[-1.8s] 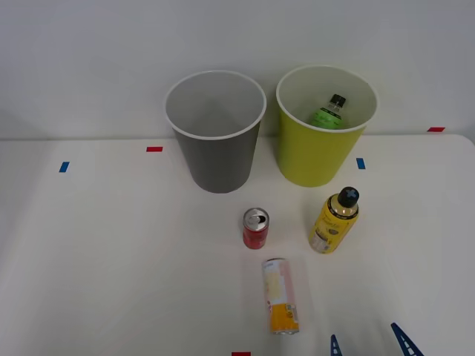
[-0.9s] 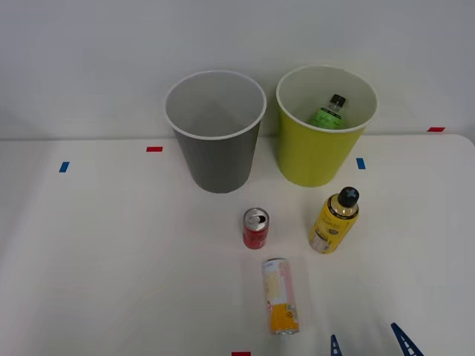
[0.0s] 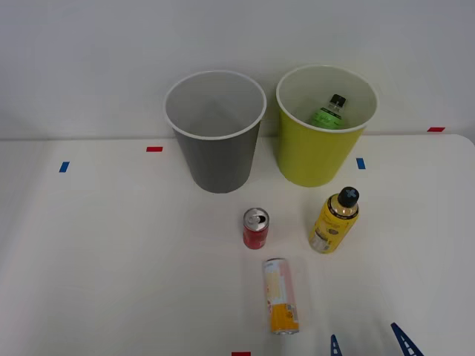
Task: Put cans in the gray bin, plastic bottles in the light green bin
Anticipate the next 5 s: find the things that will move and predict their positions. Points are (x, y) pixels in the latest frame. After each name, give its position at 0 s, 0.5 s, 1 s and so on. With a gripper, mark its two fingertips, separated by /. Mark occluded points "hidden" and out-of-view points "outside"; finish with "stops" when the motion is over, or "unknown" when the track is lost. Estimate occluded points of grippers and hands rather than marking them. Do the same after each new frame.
yellow plastic bottle: (334, 222) (334, 222) (334, 222) (334, 222) (334, 222) (334, 222) (334, 222) (334, 222) (335, 224) (335, 227) (355, 230)
robot's right gripper: (336, 339)/(392, 328) (335, 346)/(390, 336) (345, 329)/(402, 317) (330, 269)/(381, 261) (317, 233)/(365, 224) (316, 221)/(365, 212) (308, 211)/(355, 201) (310, 210)/(354, 201) (326, 207)/(336, 205) (326, 208)/(334, 207) (345, 215)/(354, 213)

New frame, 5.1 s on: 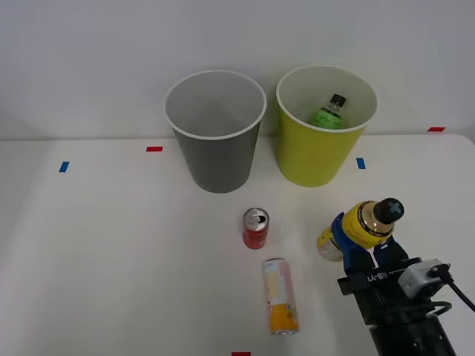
yellow plastic bottle: (358, 230) (363, 171) (363, 114) (350, 66) (330, 41) (313, 43) (314, 62) (316, 81) (318, 114) (318, 123) (318, 123)
green plastic bottle: (324, 123) (324, 123) (324, 123) (324, 123) (324, 123) (324, 123) (325, 124) (326, 124) (328, 133) stops
robot's right gripper: (347, 211)/(357, 209) (356, 158)/(366, 157) (353, 89)/(363, 90) (341, 46)/(351, 47) (321, 19)/(330, 21) (306, 26)/(314, 27) (324, 20)/(333, 21) (314, 19)/(346, 20) (302, 15)/(351, 20) (307, 16)/(357, 22) (337, 69)/(388, 76)

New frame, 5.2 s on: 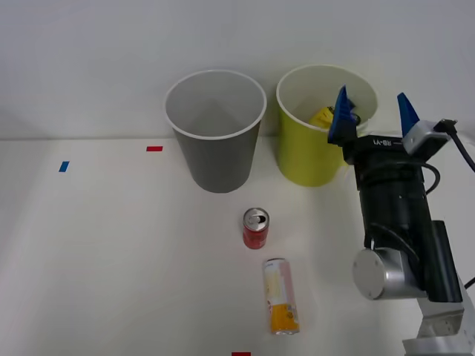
robot's right gripper: (346, 89)/(399, 95) (355, 152)/(412, 156) (360, 211)/(419, 213) (354, 244)/(409, 249) (355, 271)/(406, 278) (373, 293)/(427, 305) (352, 303)/(408, 314) (341, 310)/(399, 314) (355, 316)/(414, 321) (358, 316)/(418, 319) (358, 316)/(418, 319)

